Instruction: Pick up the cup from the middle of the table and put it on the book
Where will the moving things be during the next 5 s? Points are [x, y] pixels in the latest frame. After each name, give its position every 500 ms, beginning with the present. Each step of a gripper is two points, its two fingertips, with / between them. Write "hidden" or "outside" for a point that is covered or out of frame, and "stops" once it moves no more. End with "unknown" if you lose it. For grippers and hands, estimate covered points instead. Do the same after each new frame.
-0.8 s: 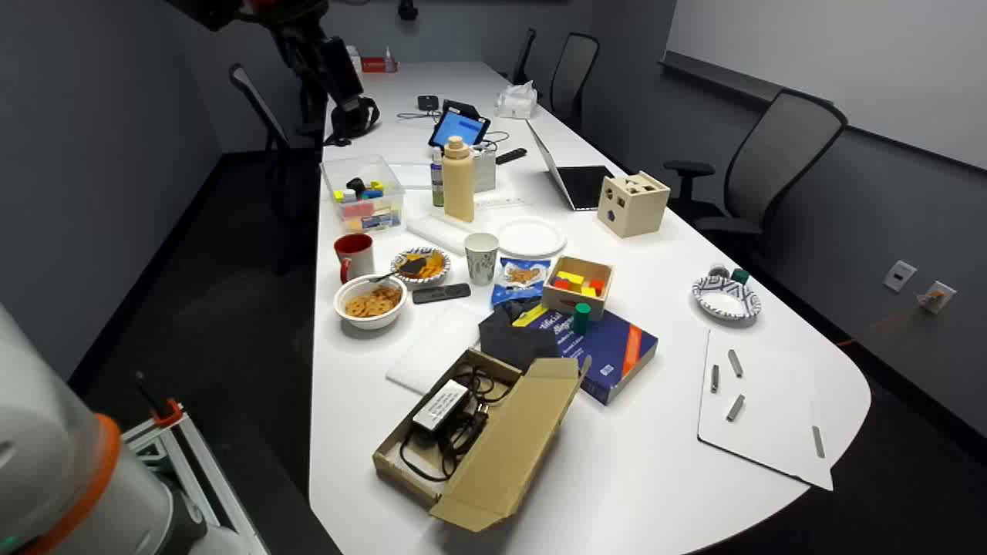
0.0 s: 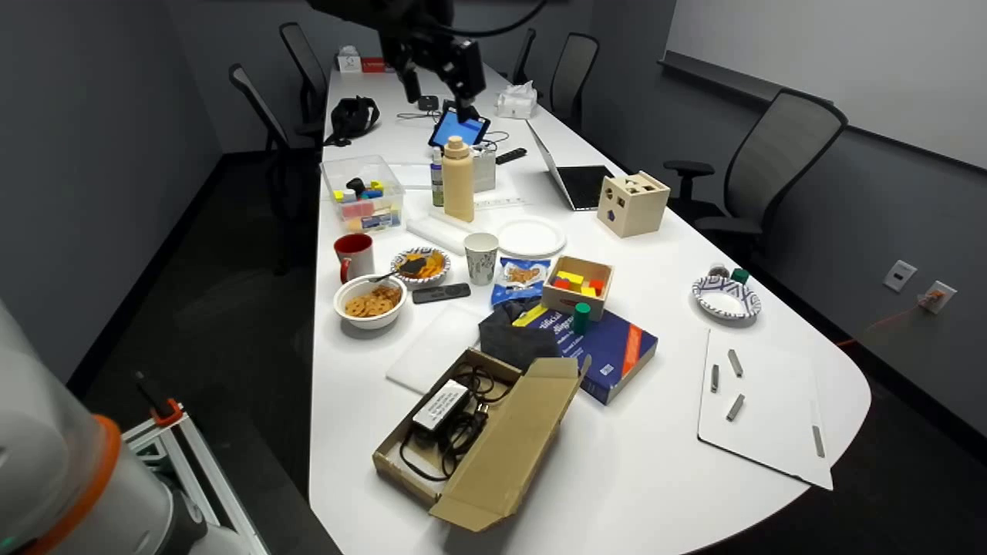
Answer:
white patterned paper cup: [481, 257] [481, 257] [481, 257] [481, 257] [481, 257] [481, 257] [481, 257] [482, 258] [481, 254] [479, 234] [486, 201]
gripper: [462, 121]/[416, 103] [521, 168]/[477, 151] [529, 206]/[492, 189] [517, 225]/[484, 209] [510, 250]/[477, 236] [518, 251]/[485, 237] [522, 261]/[491, 247] [519, 266]/[493, 254] [506, 260]/[499, 257] [491, 235]/[490, 235] [504, 196]/[502, 196]

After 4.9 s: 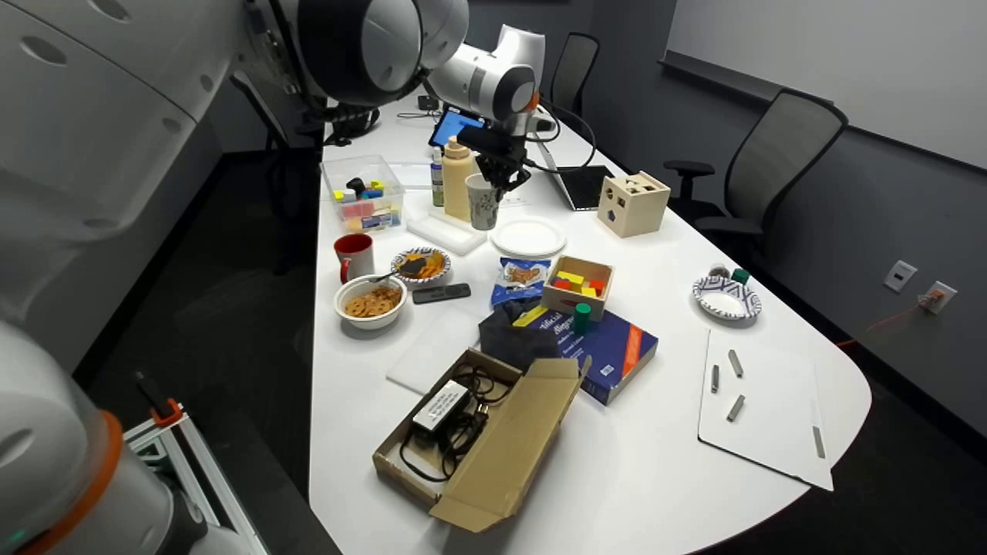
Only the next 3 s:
white patterned paper cup: [483, 202] [511, 193] [532, 213] [536, 267] [552, 280] stops
gripper: [500, 201]/[499, 201] [522, 180]/[520, 179] [551, 217]/[550, 216] [550, 278]/[549, 277] [571, 287]/[570, 286] stops

